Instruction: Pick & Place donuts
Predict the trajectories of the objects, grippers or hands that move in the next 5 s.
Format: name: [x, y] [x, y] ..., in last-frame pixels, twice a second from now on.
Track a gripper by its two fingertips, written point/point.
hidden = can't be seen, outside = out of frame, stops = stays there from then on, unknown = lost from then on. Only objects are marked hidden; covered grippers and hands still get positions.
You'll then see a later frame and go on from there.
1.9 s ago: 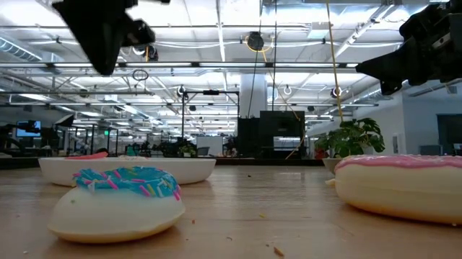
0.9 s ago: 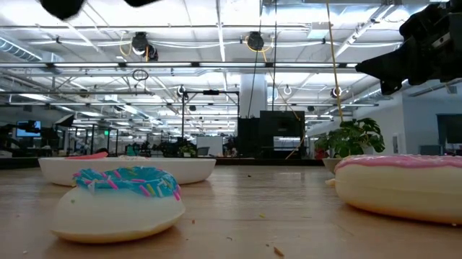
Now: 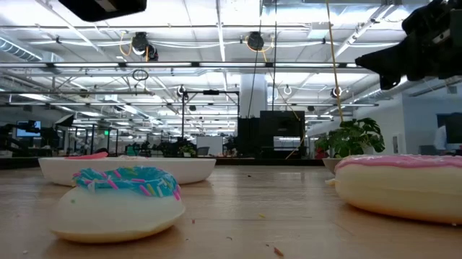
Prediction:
robot's left gripper: outside outside [14, 42]/outside outside outside outside outside outside outside outside outside
robot's right gripper: [364, 75]/[364, 75] [364, 75]/[364, 75] [365, 82]/[365, 82] [365, 82]/[365, 82] [365, 82]/[365, 82] [365, 85]/[365, 85] [364, 89]/[364, 89] [364, 89]/[364, 89] [364, 89]/[364, 89] [364, 90]/[364, 90] [364, 96]/[364, 96]

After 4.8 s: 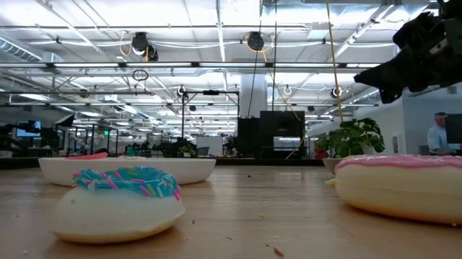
chocolate frosted donut: hidden hidden [188, 75] [178, 111] [167, 147] [172, 146] [173, 150] [169, 158] [167, 164] stops
robot's left gripper: outside outside [193, 99]/[184, 96] [187, 130]/[179, 130] [167, 157]/[157, 159] [170, 157]/[161, 159] [170, 164]/[161, 166] [169, 175]/[161, 177] [165, 176]/[155, 177] [171, 174]/[154, 179] [177, 152]/[161, 153]
robot's right gripper: [364, 93]/[364, 93] [364, 102]/[364, 102] [360, 87]/[360, 87] [359, 82]/[359, 82] [359, 77]/[359, 77] stops

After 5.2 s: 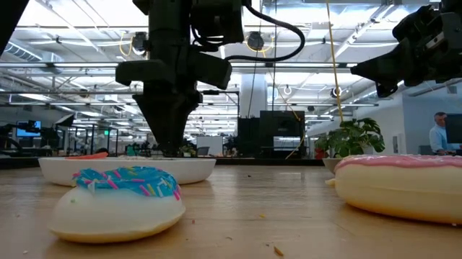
robot's left gripper: [174, 152]/[165, 153] [147, 147]/[146, 147] [142, 92]/[142, 92] [136, 84]/[135, 84] [167, 92]/[167, 92] [189, 33]/[189, 33] outside outside [242, 16]/outside [209, 142]/[69, 138] [196, 198]/[52, 238]

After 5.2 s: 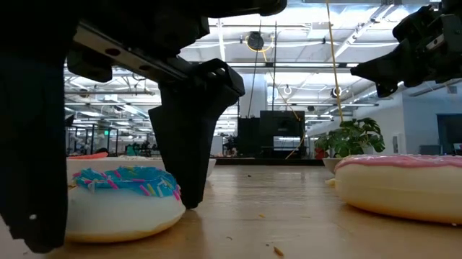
blue frosted sprinkle donut: [117, 204] [121, 204] [117, 109] hidden [184, 7] [179, 51] [167, 104] [150, 96] [148, 113] [147, 122] [144, 131]
robot's left gripper: [191, 215]/outside [175, 225]/outside [165, 127]/[103, 108] outside [200, 6]/outside [198, 101]/[187, 100] [177, 104]/[169, 104] [155, 114]/[149, 113] [164, 115]/[159, 113] [166, 124]/[161, 123] [160, 147]/[154, 148]

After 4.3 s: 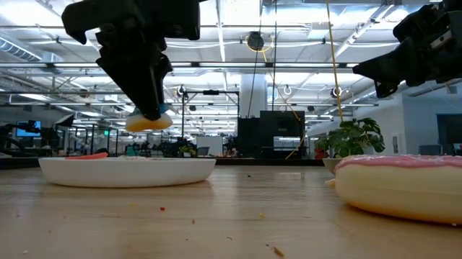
blue frosted sprinkle donut: [149, 118] [146, 127] [143, 136] [140, 143] [140, 143] [141, 143] [141, 152] [138, 166] stops
robot's left gripper: [166, 123]/[162, 122] [161, 146]/[155, 148] [160, 147]/[153, 149] [158, 148]/[152, 149] [158, 148]/[152, 149] [159, 147]/[153, 149] [161, 147]/[149, 149] [161, 180]/[143, 192] [164, 162]/[144, 171] [178, 112]/[162, 109] [143, 129]/[143, 129]

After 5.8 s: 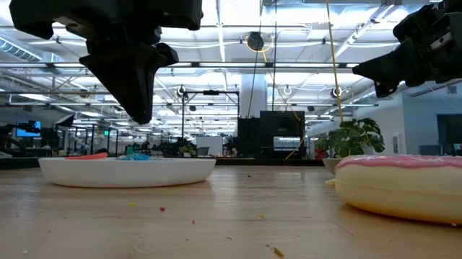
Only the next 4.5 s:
robot's left gripper: [149, 125]/[149, 125] outside [80, 24]/[80, 24] [85, 47]/[83, 46] [86, 37]/[85, 35] [90, 20]/[88, 19] [89, 20]/[88, 19] [99, 9]/[98, 7] [101, 14]/[100, 14] [110, 22]/[109, 21]
robot's right gripper: [361, 78]/[361, 78] [360, 71]/[360, 71] [359, 69]/[359, 69] [360, 69]/[360, 69] [360, 69]/[359, 69] [359, 69]/[359, 69] [359, 69]/[359, 69] [360, 69]/[360, 69] [359, 68]/[359, 68] [359, 64]/[359, 64]

